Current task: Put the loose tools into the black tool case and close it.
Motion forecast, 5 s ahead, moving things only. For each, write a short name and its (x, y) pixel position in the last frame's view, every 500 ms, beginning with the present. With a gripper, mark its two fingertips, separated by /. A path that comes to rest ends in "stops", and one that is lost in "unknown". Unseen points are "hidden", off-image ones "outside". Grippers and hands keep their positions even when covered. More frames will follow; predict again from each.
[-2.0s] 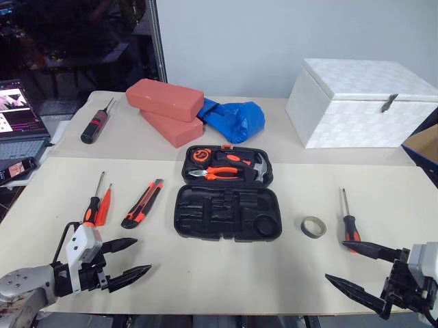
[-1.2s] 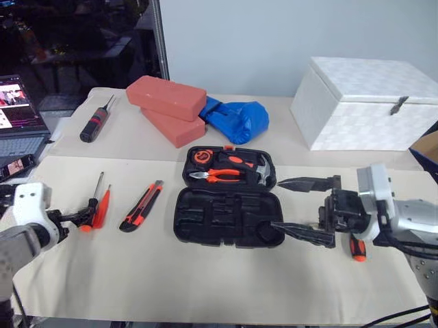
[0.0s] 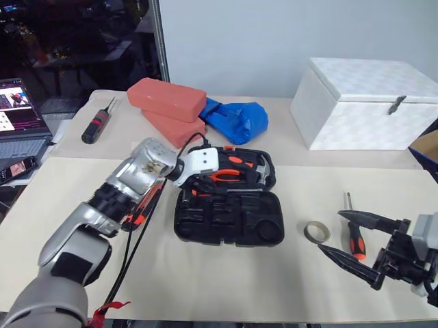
black and orange screwdriver: (216, 192) (210, 195) (212, 193) (213, 194) (214, 194) (215, 194) (209, 193) (214, 195) (209, 196) stops
black and orange screwdriver: (355, 232) (355, 231) (357, 232) (357, 232) (359, 233) (360, 236) (282, 189) (248, 206) (246, 210) stops
orange voltage tester pen: hidden hidden hidden (111, 206) hidden hidden hidden (106, 204) stops
orange and black utility knife: (142, 206) (145, 204) (148, 203) (149, 204) (151, 204) (151, 204) (141, 205) stops
left gripper: (214, 188)/(216, 192) (214, 194)/(216, 197) (216, 191)/(219, 194) (221, 190)/(225, 197) (233, 183)/(239, 201) (242, 187)/(248, 219) (185, 195)/(190, 230) (168, 204)/(172, 243) (168, 201)/(173, 238) (162, 198)/(170, 230) (110, 202)/(125, 204)
right gripper: (337, 213)/(318, 245) (341, 207)/(319, 240) (338, 202)/(315, 234) (346, 205)/(320, 228) (374, 220)/(342, 228) (363, 237)/(355, 241) (287, 187)/(283, 199) (259, 200)/(257, 210) (248, 189)/(250, 203) (242, 206)/(241, 210) (245, 195)/(241, 219)

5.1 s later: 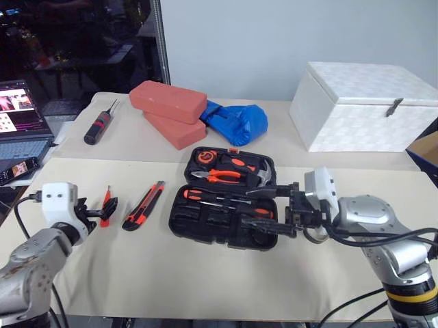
orange voltage tester pen: (106, 208) (104, 208) (184, 197) (208, 201) (207, 209) (207, 209) (208, 209) (204, 209) (204, 209) (207, 208) (208, 208)
orange and black utility knife: (143, 206) (141, 207) (148, 204) (146, 205) (147, 205) (149, 205) (151, 203) (148, 205) (146, 205) (159, 205) (204, 213)
left gripper: (100, 202)/(116, 198) (100, 210)/(109, 210) (180, 193)/(182, 201) (203, 196)/(204, 206) (204, 199)/(205, 207) (211, 184)/(212, 189) (209, 201)/(210, 205) (202, 193)/(205, 197) (162, 171)/(174, 179) (156, 203)/(166, 212) (197, 205)/(198, 226)
right gripper: (246, 193)/(242, 221) (249, 188)/(243, 225) (288, 202)/(275, 241) (309, 210)/(290, 248) (318, 215)/(295, 251) (315, 216)/(292, 252) (312, 215)/(291, 251) (311, 216)/(290, 251) (303, 209)/(285, 246) (299, 206)/(284, 245) (312, 218)/(299, 257)

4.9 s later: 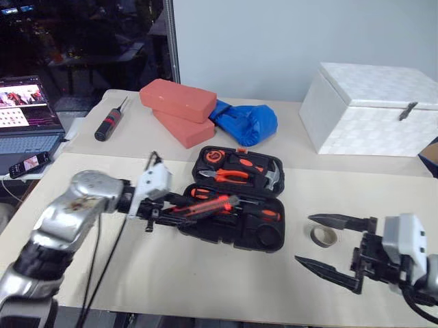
orange and black utility knife: (202, 208) (211, 225) (218, 227) (219, 229) (219, 229) (217, 230) stops
roll of tape: (324, 236) (322, 235) (323, 236) (325, 236) (324, 234) (320, 230) (316, 225) (295, 224) (278, 235) (272, 240) (270, 240)
left gripper: (196, 202)/(196, 222) (202, 216)/(202, 235) (207, 218)/(207, 231) (218, 215)/(218, 220) (222, 213)/(222, 222) (224, 211)/(223, 229) (226, 208)/(223, 235) (214, 211)/(212, 238) (206, 211)/(208, 237) (202, 182)/(207, 198) (200, 168)/(202, 175)
right gripper: (307, 217)/(294, 256) (325, 218)/(311, 260) (319, 214)/(304, 255) (317, 214)/(302, 253) (315, 219)/(303, 250) (313, 222)/(305, 241) (311, 226)/(307, 233) (291, 224)/(288, 233) (273, 228)/(271, 246) (267, 199)/(263, 214) (276, 178)/(274, 186)

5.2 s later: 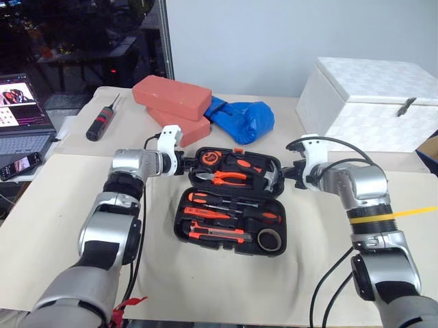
black tool case: (233, 202) (228, 201) (225, 202) (223, 203) (218, 204) (214, 205) (212, 207) (211, 208) (213, 195) (213, 181) (209, 197)
black and orange screwdriver: (214, 200) (209, 199) (207, 199) (206, 199) (202, 201) (197, 203) (194, 206) (193, 208) (194, 199) (194, 191) (190, 200)
black and orange screwdriver: (252, 215) (247, 215) (245, 215) (243, 215) (238, 215) (233, 217) (232, 218) (231, 218) (232, 209) (231, 203) (227, 217)
orange voltage tester pen: (207, 213) (202, 212) (200, 212) (198, 212) (194, 214) (189, 217) (187, 221) (186, 223) (188, 214) (188, 204) (181, 212)
orange and black utility knife: (216, 233) (210, 231) (208, 231) (206, 231) (202, 233) (197, 235) (197, 238) (198, 241) (199, 231) (197, 222) (188, 232)
roll of tape: (269, 240) (262, 239) (260, 238) (258, 238) (254, 240) (249, 241) (249, 241) (250, 241) (251, 231) (247, 225) (239, 243)
left gripper: (200, 162)/(200, 166) (199, 162)/(199, 167) (197, 152)/(197, 156) (201, 151)/(203, 154) (206, 159)/(207, 163) (198, 159)/(199, 163) (179, 158)/(179, 161) (172, 167)/(172, 171) (173, 166)/(173, 169) (169, 152)/(170, 156) (164, 162)/(165, 167)
right gripper: (279, 170)/(279, 174) (277, 170)/(277, 173) (275, 170)/(275, 174) (272, 171)/(272, 174) (266, 172)/(266, 176) (261, 174)/(261, 177) (257, 173)/(257, 176) (255, 172)/(255, 176) (258, 160)/(257, 163) (265, 151)/(264, 154) (269, 178)/(268, 181)

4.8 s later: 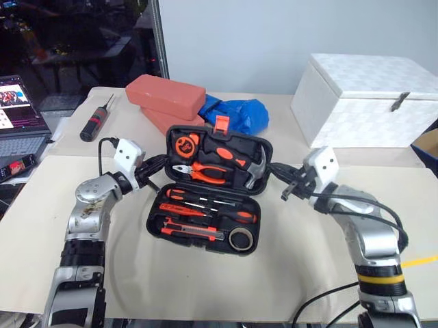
black tool case: (211, 189) (206, 209) (202, 230) (194, 227) (181, 207) (183, 208) (185, 204) stops
left gripper: (168, 156)/(169, 161) (154, 174)/(155, 180) (138, 194)/(138, 201) (156, 230)/(157, 234) (166, 212)/(166, 215) (159, 193)/(159, 196) (149, 168)/(149, 171) (150, 193)/(150, 197) (183, 192)/(183, 196) (188, 206)/(187, 210) (188, 209)/(187, 212)
right gripper: (269, 165)/(268, 168) (272, 206)/(271, 210) (277, 254)/(275, 259) (244, 264)/(243, 266) (242, 207)/(241, 209) (237, 224)/(236, 227) (209, 235)/(208, 238) (225, 200)/(225, 202) (246, 204)/(240, 213) (222, 214)/(221, 218) (219, 213)/(218, 216)

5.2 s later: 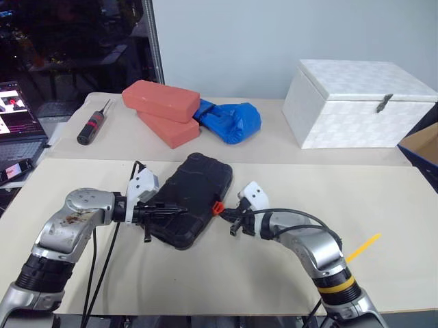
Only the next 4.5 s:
left gripper: (187, 208)/(186, 212) (189, 209)/(188, 212) (190, 207)/(189, 211) (191, 205)/(190, 209) (192, 204)/(191, 208) (193, 205)/(192, 208) stops
right gripper: (220, 212)/(219, 215) (220, 207)/(220, 210) (214, 209)/(213, 211) (208, 210)/(207, 213) (213, 207)/(212, 209) (225, 200)/(224, 203) (219, 196)/(219, 199) (213, 192)/(213, 196) (215, 190)/(214, 193) (218, 200)/(218, 203)

